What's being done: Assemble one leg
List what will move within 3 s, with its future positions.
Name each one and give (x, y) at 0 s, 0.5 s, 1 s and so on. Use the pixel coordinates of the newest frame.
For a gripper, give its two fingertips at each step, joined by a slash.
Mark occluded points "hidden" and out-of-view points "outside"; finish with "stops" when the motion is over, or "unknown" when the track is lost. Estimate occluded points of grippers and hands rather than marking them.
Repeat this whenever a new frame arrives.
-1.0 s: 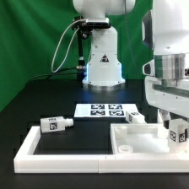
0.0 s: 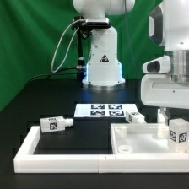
gripper: (174, 126)/outside (163, 130)/outside (167, 131)/outside (173, 130)/(186, 129) (171, 128)/(183, 131) (172, 127)/(181, 131) (178, 127)/(178, 132)

